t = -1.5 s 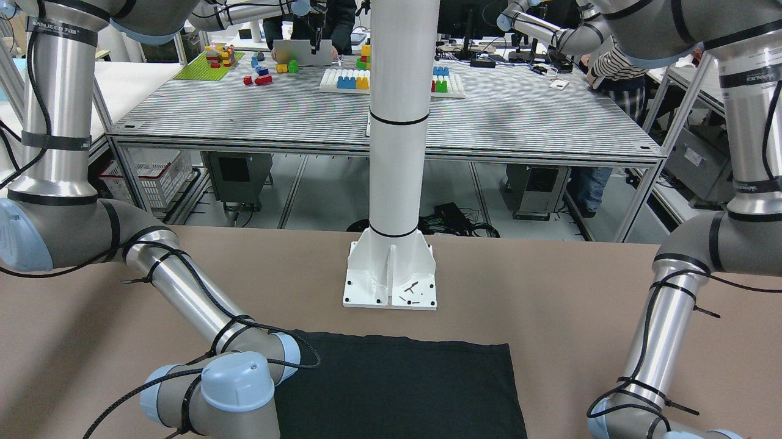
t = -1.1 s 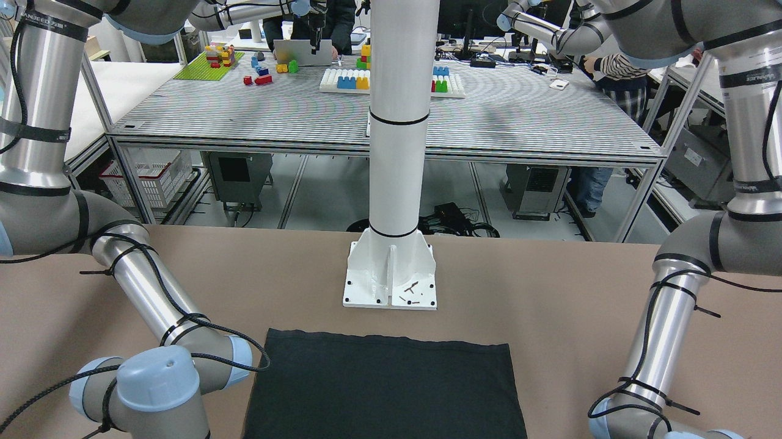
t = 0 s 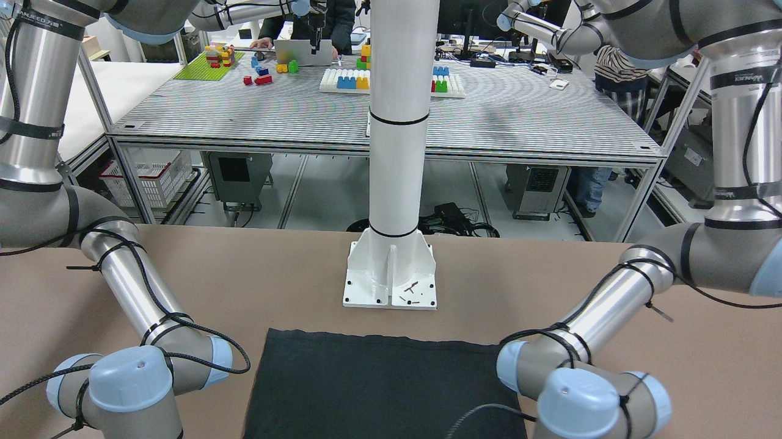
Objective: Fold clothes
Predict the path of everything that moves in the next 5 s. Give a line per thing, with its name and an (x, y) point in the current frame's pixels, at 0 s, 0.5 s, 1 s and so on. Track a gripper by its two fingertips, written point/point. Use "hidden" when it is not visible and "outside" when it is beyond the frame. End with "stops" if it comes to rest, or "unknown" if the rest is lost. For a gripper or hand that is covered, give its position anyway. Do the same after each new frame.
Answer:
left gripper: outside outside outside outside outside outside outside (135, 386)/(182, 383) (165, 369)/(209, 362) (188, 360)/(230, 351) (204, 363)/(246, 353)

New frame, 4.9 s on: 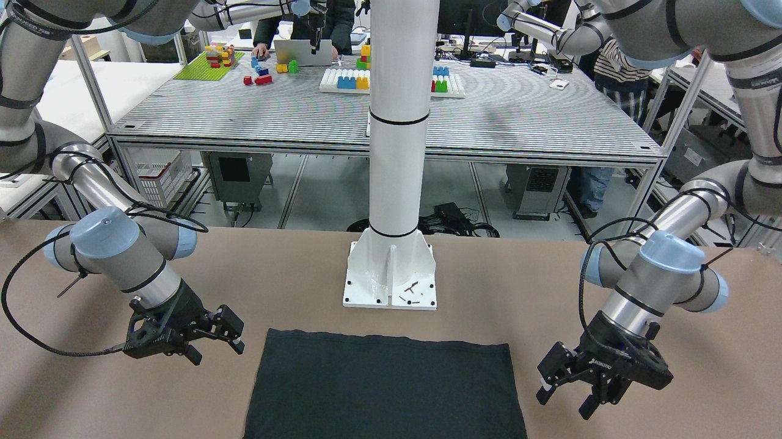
left gripper: (198, 363)/(241, 352) (225, 363)/(263, 353) (236, 353)/(272, 344) (247, 343)/(281, 336) (257, 339)/(290, 332) (259, 339)/(292, 332) (276, 339)/(281, 338) stops
right gripper: (541, 402)/(584, 417) (537, 405)/(580, 418) (528, 399)/(570, 413) (519, 395)/(561, 409) (518, 396)/(560, 410) (518, 396)/(560, 410) (516, 402)/(558, 415) (505, 381)/(542, 396) (494, 360)/(526, 377) (486, 347)/(516, 364) (484, 345)/(515, 359)

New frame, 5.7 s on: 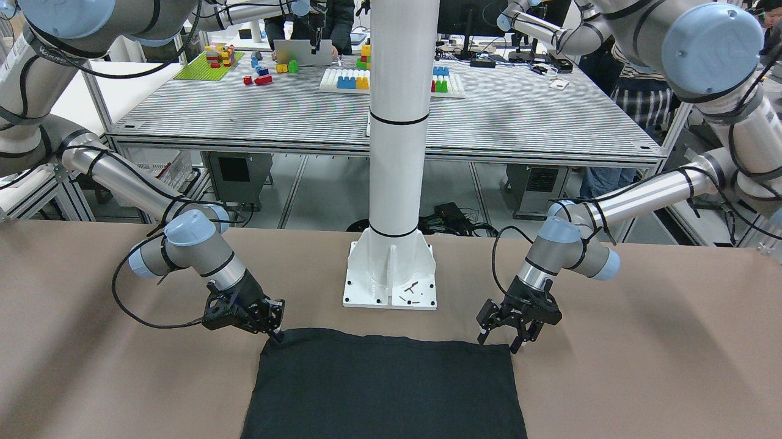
dark cloth: (384, 389) (384, 389) (382, 388) (381, 386) (379, 384) (371, 372) (364, 360) (359, 367) (357, 388) (355, 408) (354, 420)
left gripper: (276, 341)/(281, 340) (276, 340)/(281, 339) (277, 334)/(282, 332) (278, 326)/(283, 324) (280, 317)/(283, 315) (269, 305)/(272, 302) (258, 292)/(261, 289) (242, 316)/(245, 312) (222, 367)/(227, 364) (203, 419)/(208, 415) outside
right gripper: (480, 343)/(513, 351) (484, 348)/(514, 355) (484, 342)/(506, 348) (484, 333)/(497, 338) (483, 325)/(487, 327) (481, 311)/(483, 314) (479, 296)/(480, 301) (482, 315)/(484, 320) (490, 358)/(492, 363) (497, 402)/(501, 407) outside

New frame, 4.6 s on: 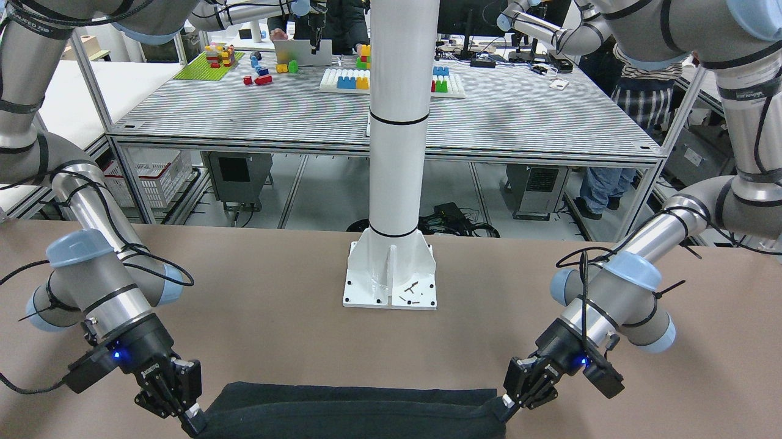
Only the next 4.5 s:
dark cloth: (354, 415) (354, 422) (353, 429) stops
left gripper: (197, 434)/(203, 430) outside outside outside outside outside outside outside outside (215, 430)/(231, 423)

